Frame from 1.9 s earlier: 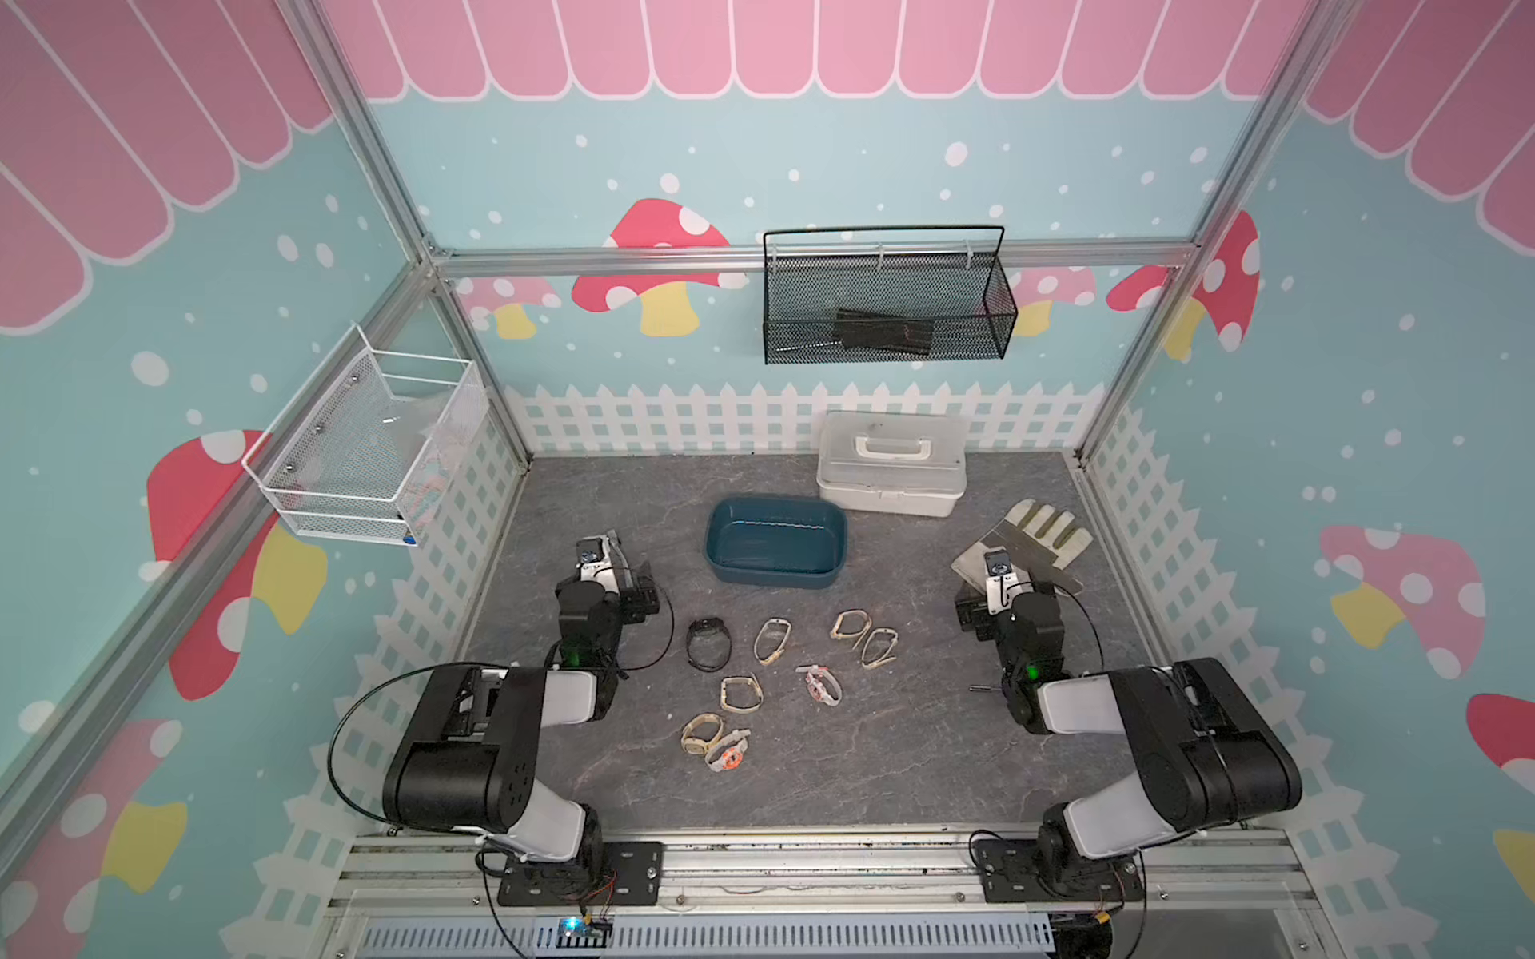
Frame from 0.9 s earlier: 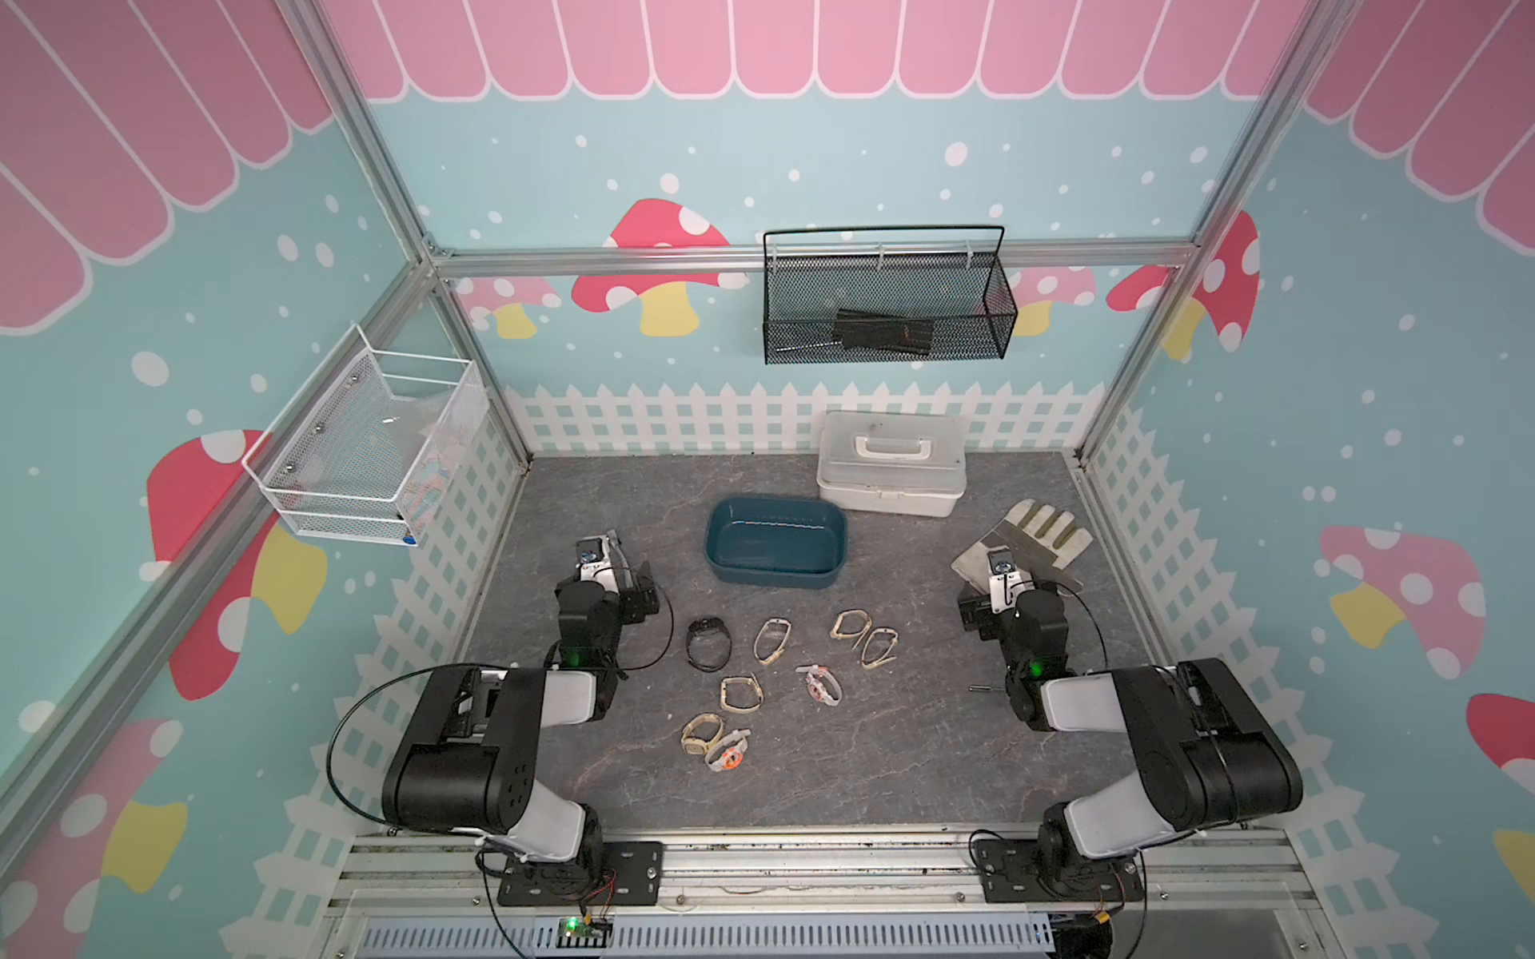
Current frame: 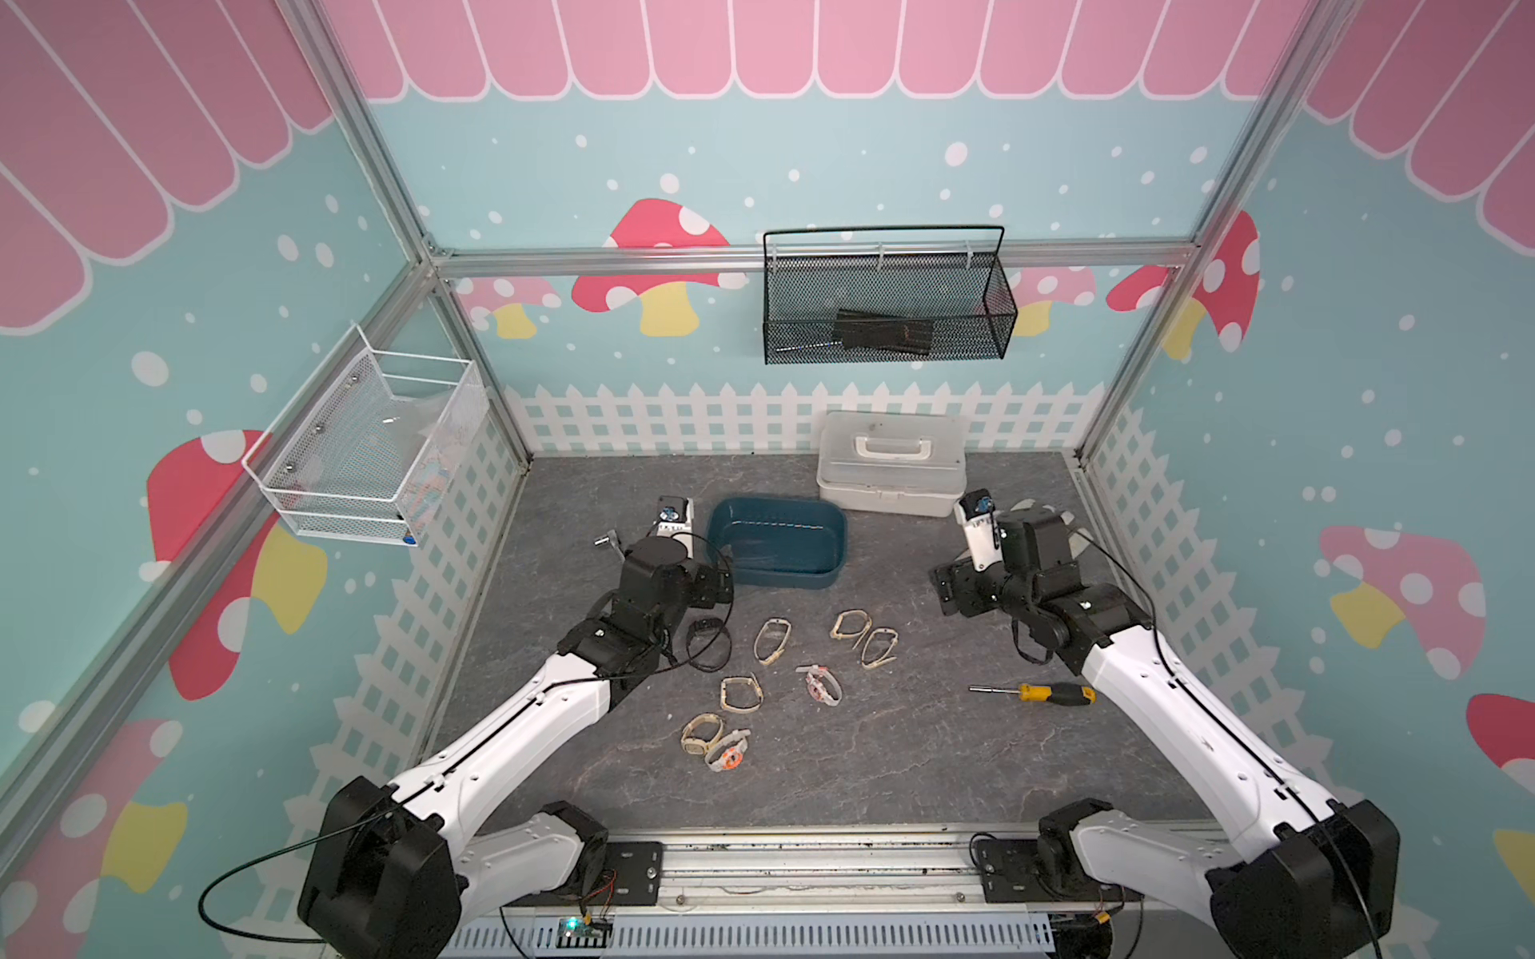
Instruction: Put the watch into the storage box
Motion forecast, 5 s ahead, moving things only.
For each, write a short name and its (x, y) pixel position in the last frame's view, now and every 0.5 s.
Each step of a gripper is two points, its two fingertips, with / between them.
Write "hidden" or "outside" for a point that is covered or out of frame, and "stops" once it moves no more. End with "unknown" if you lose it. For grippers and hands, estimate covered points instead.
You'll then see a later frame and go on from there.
beige oval-strap watch: (878, 647) (878, 647) (878, 647) (878, 647) (879, 647) (882, 641) (878, 598) (867, 548) (822, 506) (796, 506) (791, 529)
robot's right gripper: (933, 573)/(988, 557) (904, 653)/(939, 642) (888, 649)/(917, 641) (883, 645)/(906, 638) (886, 650)/(900, 646) (892, 645)/(893, 645) (897, 613)/(898, 612) (878, 534)/(880, 534) (830, 483)/(832, 482) (805, 487)/(807, 487) (798, 519)/(799, 518)

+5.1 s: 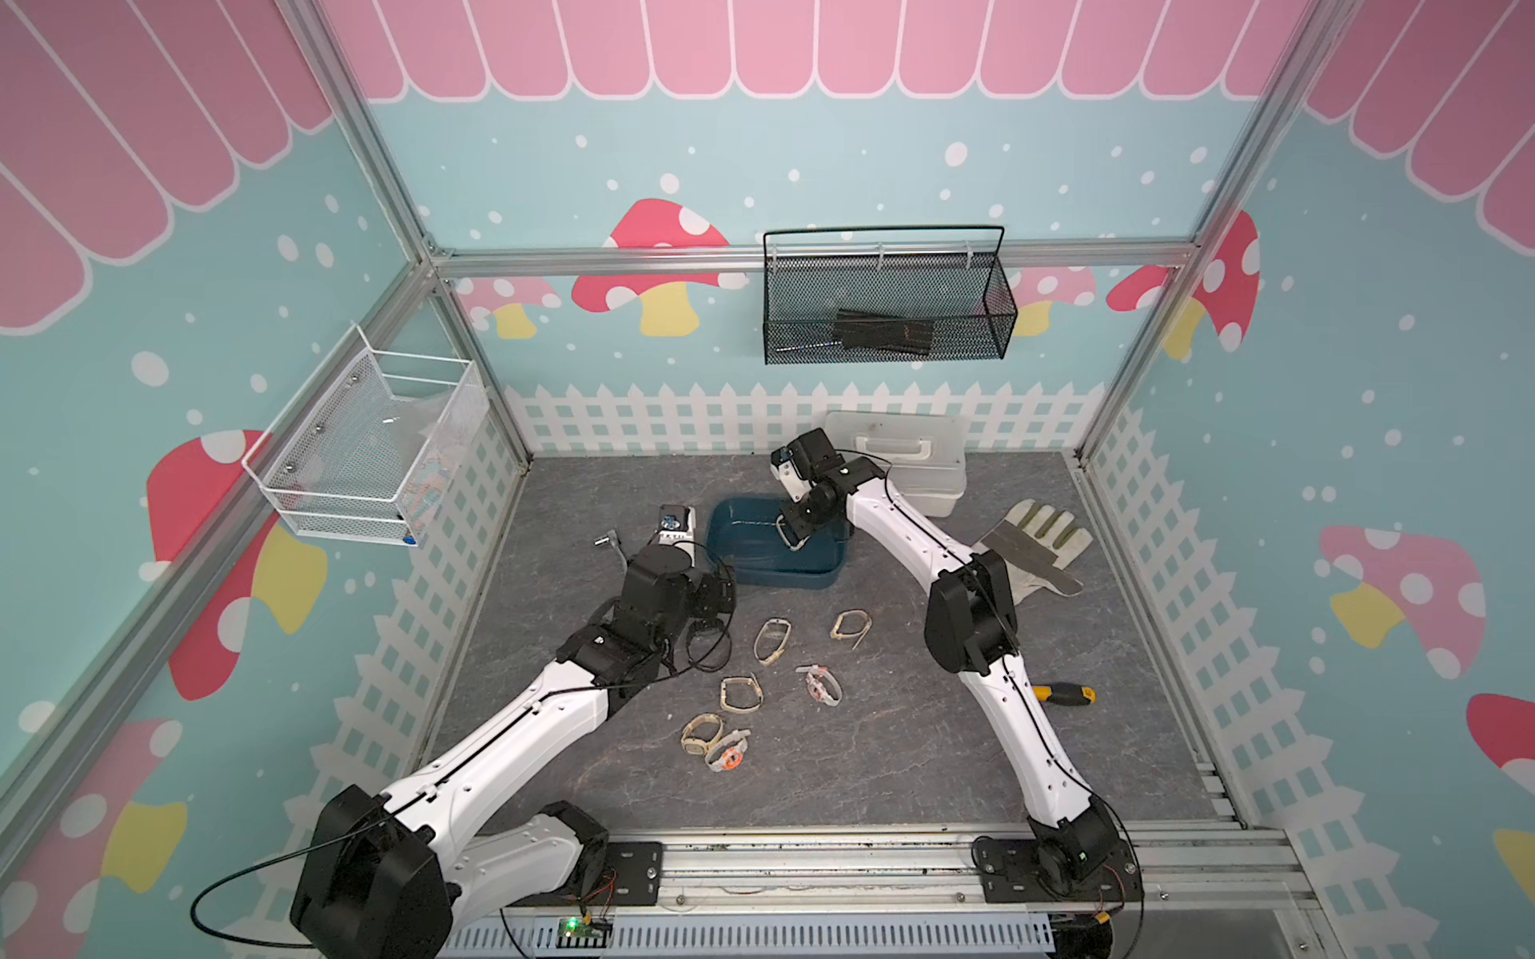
robot's right gripper: (798, 520)/(799, 519) (799, 532)/(800, 531) (795, 536)/(806, 529) (785, 501)/(803, 490) (847, 534)/(867, 520) (866, 611)/(882, 596) (854, 612)/(868, 598) (849, 611)/(862, 598) (848, 618)/(861, 605) (844, 619)/(854, 609) (837, 616)/(838, 616)

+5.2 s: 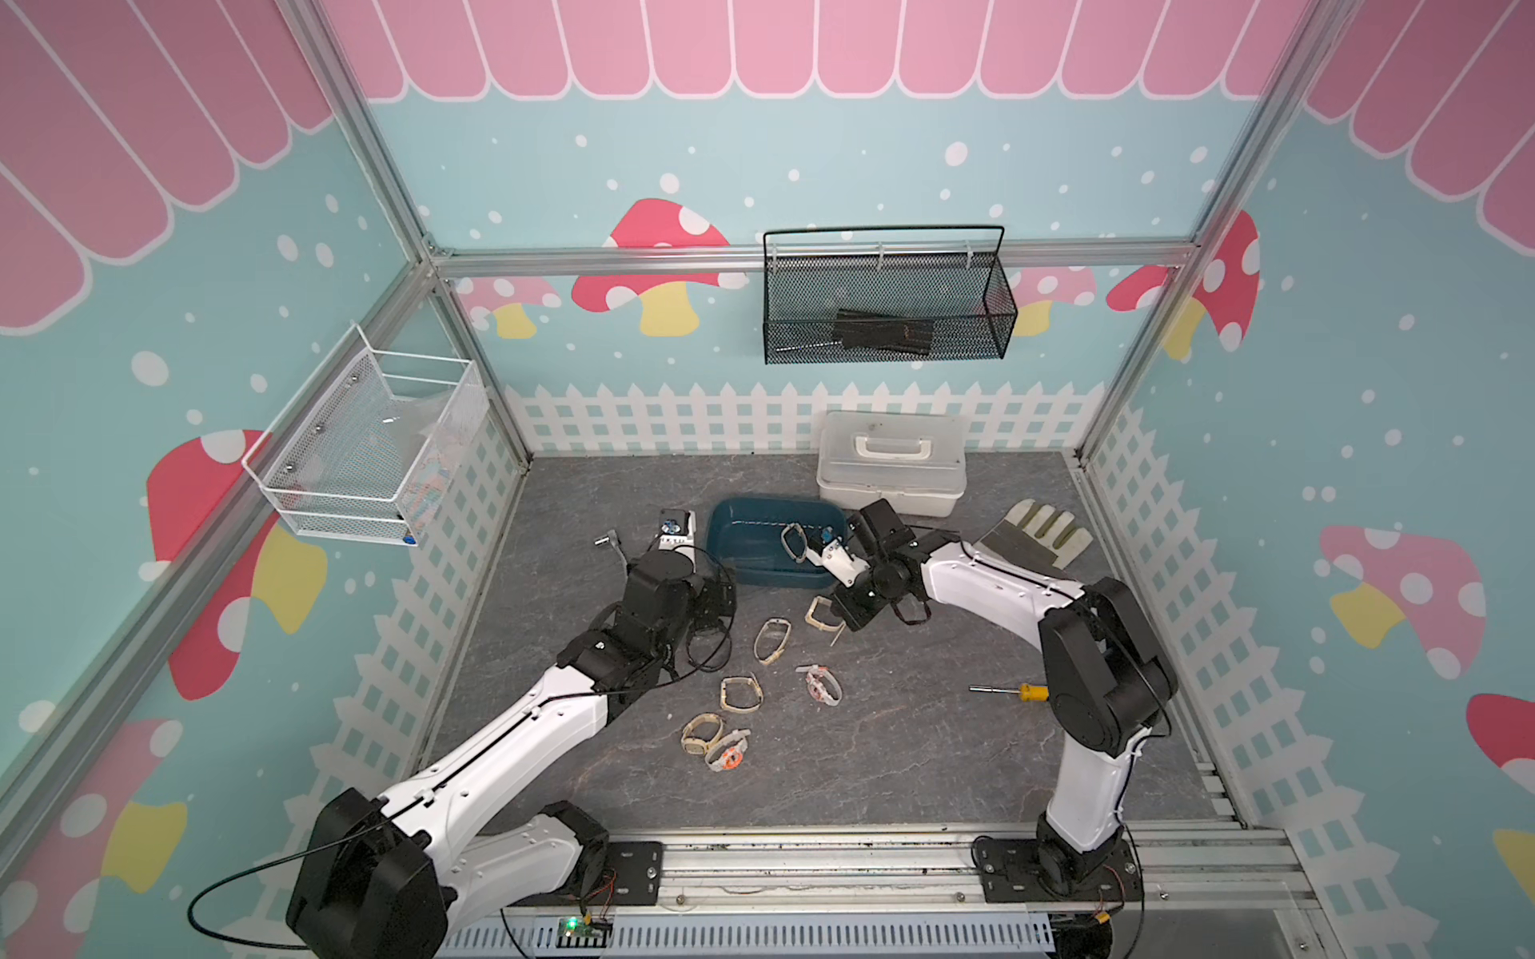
beige angular-strap watch: (825, 619) (827, 599) (820, 547) (762, 478) (744, 507) (747, 532) (750, 541) stops
robot's left gripper: (670, 558)/(730, 563) (671, 562)/(731, 566) (670, 559)/(730, 563) (664, 558)/(725, 561) (664, 560)/(725, 563) (660, 562)/(722, 565) (658, 563)/(720, 566) (656, 564)/(718, 566) (651, 568)/(714, 569) (648, 590)/(709, 588) (660, 621)/(703, 617)
robot's right gripper: (835, 611)/(836, 610) (841, 604)/(842, 603) (832, 538)/(833, 538) (773, 465)/(774, 464) (751, 500)/(751, 500) (760, 525)/(761, 525) (763, 534)/(764, 533) (761, 536)/(767, 531) (749, 486)/(761, 476) (807, 559)/(828, 538) (835, 620)/(856, 599)

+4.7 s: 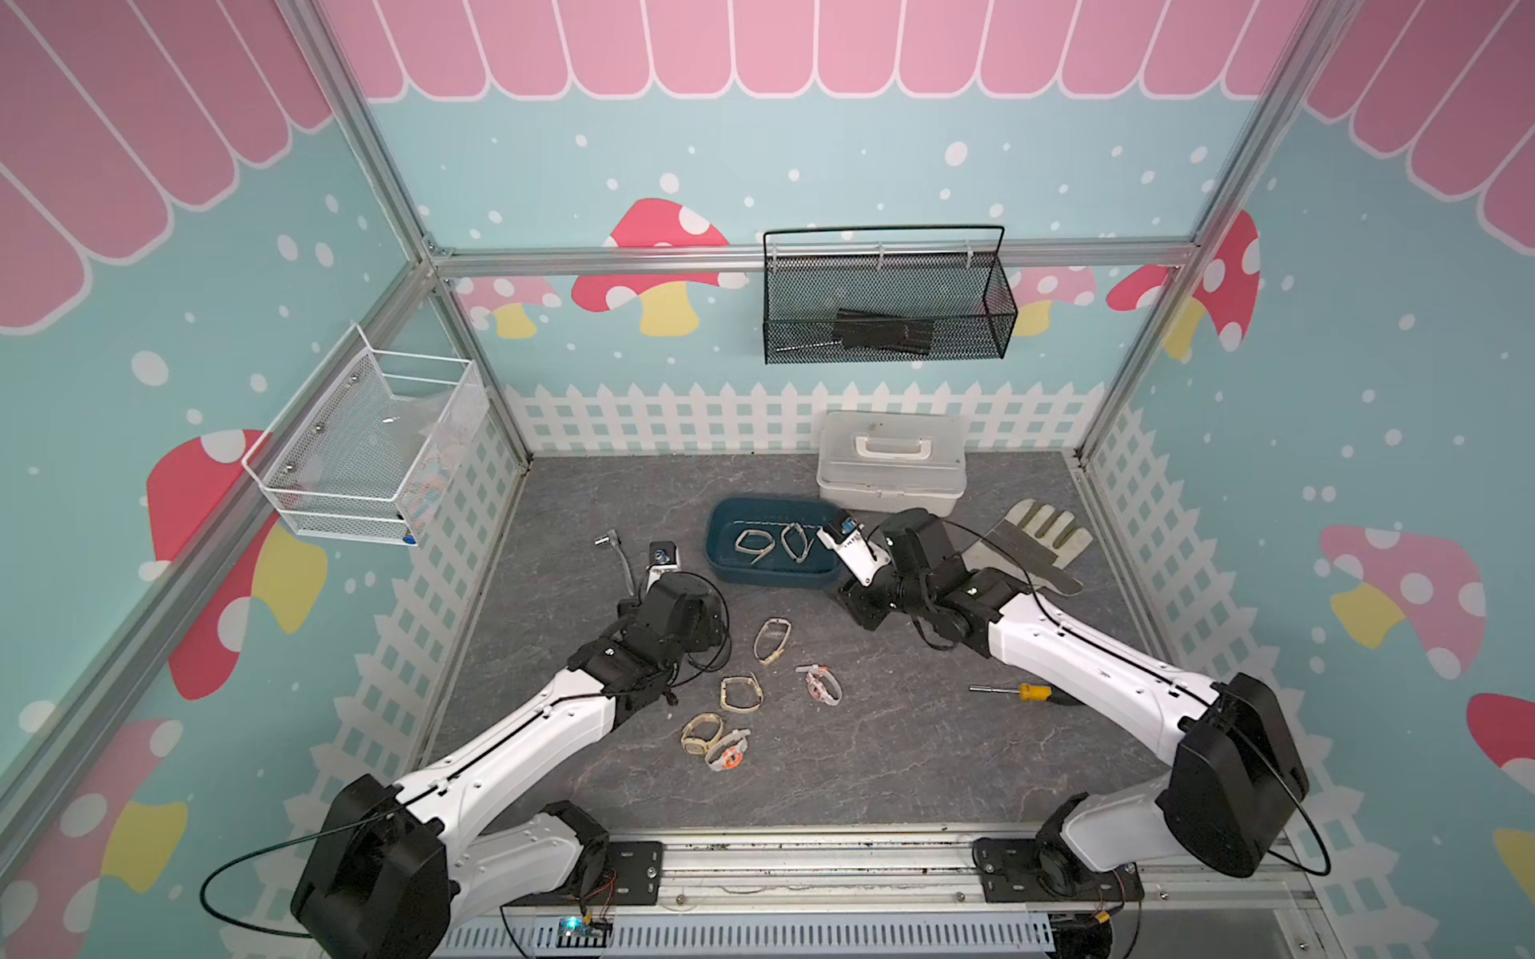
black watch: (707, 643) (707, 643) (707, 643) (709, 641) (711, 609) (741, 511) (748, 511) (748, 528) stops
robot's left gripper: (652, 605)/(708, 602) (667, 624)/(701, 621) (677, 640)/(700, 638) (690, 642)/(690, 642) (693, 609)/(693, 609) (725, 506)/(725, 506) (739, 507)/(739, 507) (740, 524)/(740, 524) (738, 532)/(742, 531) (734, 534)/(746, 532) (726, 486)/(748, 483)
robot's right gripper: (826, 590)/(846, 569) (835, 620)/(856, 599) (834, 621)/(855, 599) (833, 623)/(855, 601) (833, 622)/(855, 600) (834, 618)/(857, 596) (839, 617)/(864, 594) (840, 619)/(864, 596) (839, 622)/(863, 600) stops

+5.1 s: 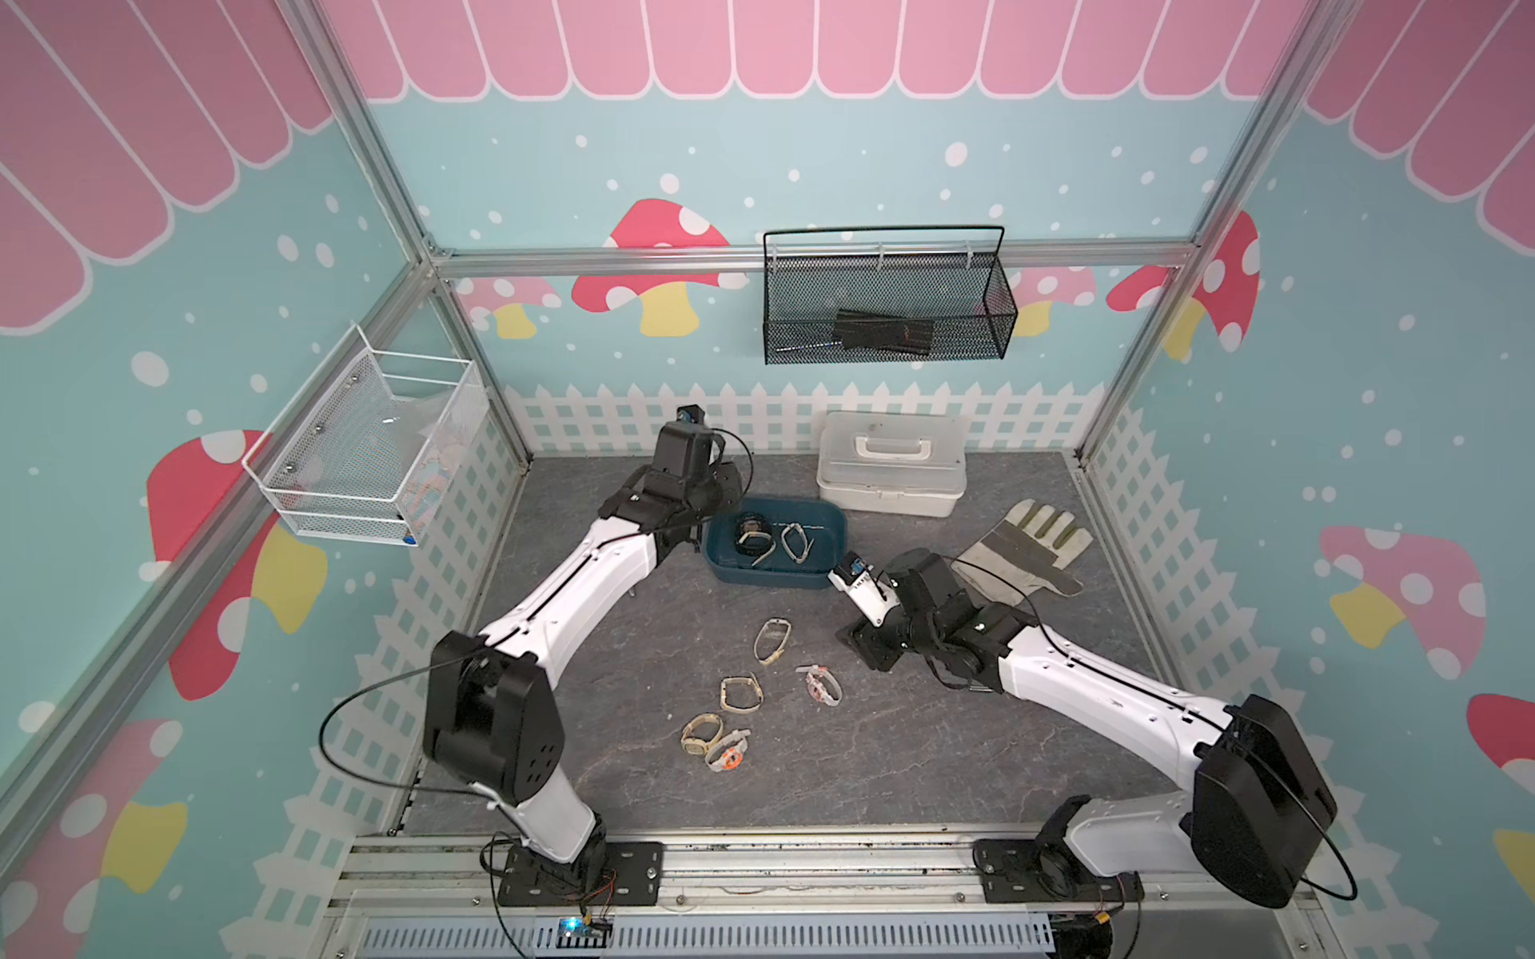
pink and white watch: (820, 683) (820, 683) (820, 683) (815, 683) (811, 679) (781, 607) (796, 513) (787, 518) (790, 526) stops
robot's left gripper: (714, 481)/(738, 478) (685, 580)/(708, 577) stops
robot's right gripper: (839, 636)/(863, 610) (821, 684)/(836, 659) (819, 702)/(833, 679) (813, 699)/(819, 688) (814, 696)/(816, 691) (785, 612)/(789, 606) (792, 521)/(796, 517) (783, 522)/(787, 518) (783, 533)/(789, 528) (789, 546)/(799, 537) (794, 573)/(806, 560)

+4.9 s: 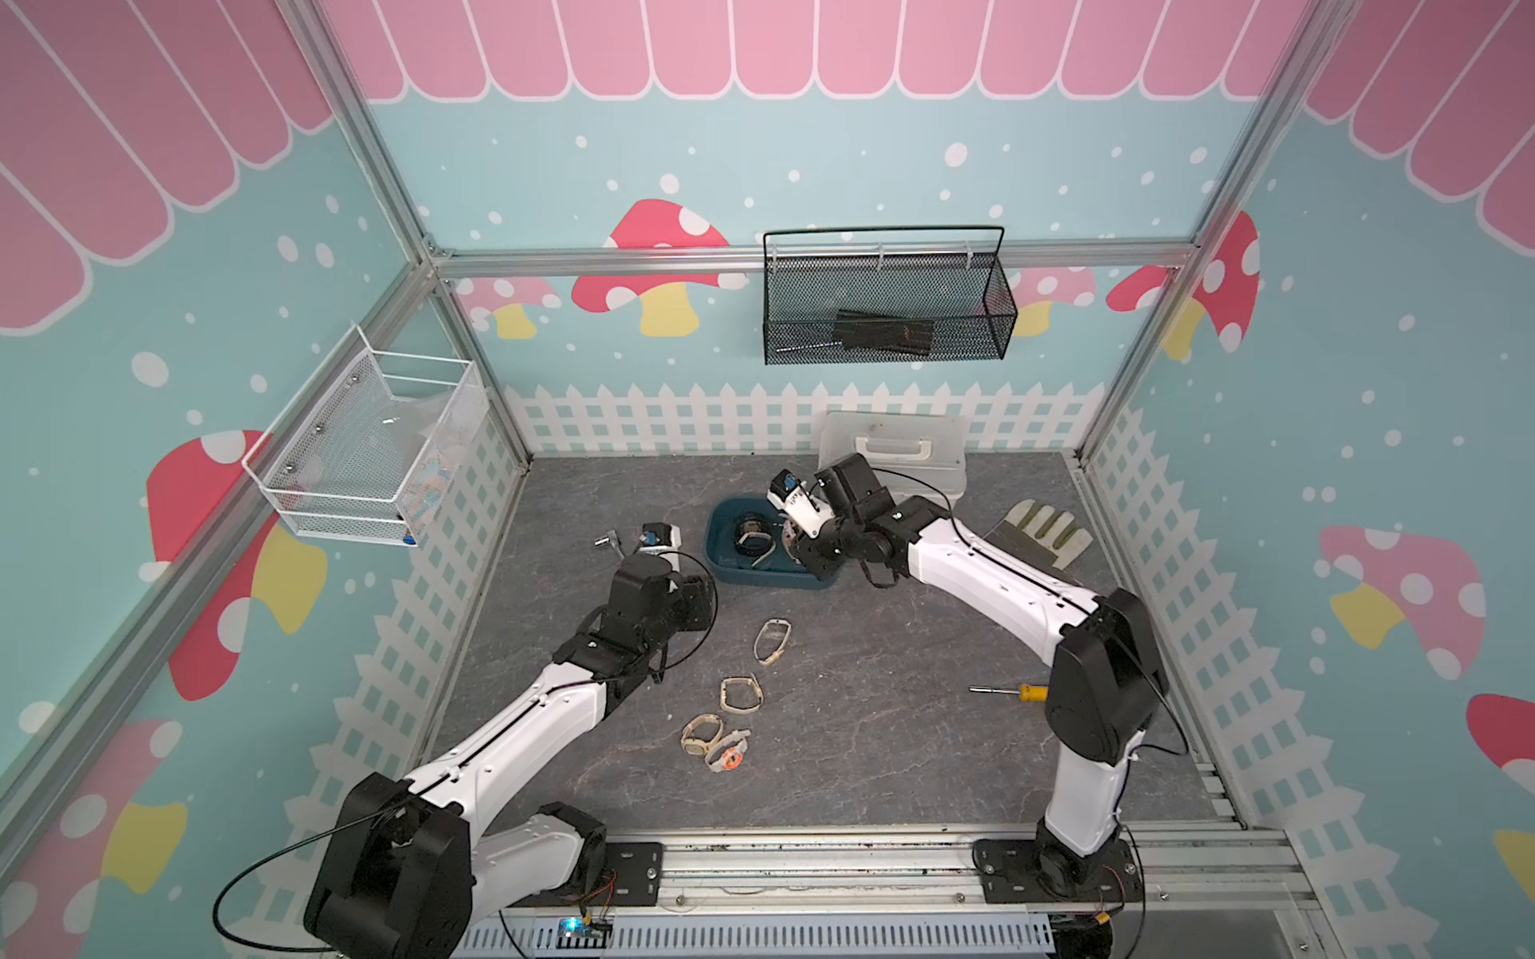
beige oval-strap watch: (772, 640) (772, 640) (772, 640) (772, 640) (776, 640) (780, 639) (786, 597) (792, 528) (803, 504) (808, 519) (805, 536)
robot's right gripper: (793, 551)/(804, 540) (794, 626)/(812, 610) (780, 633)/(799, 618) (777, 634)/(791, 622) (783, 635)/(789, 631) (785, 634)/(787, 632) (792, 592)/(794, 590) (803, 499)/(806, 497) (823, 500)/(826, 499) (821, 513)/(823, 511) (822, 524)/(824, 522)

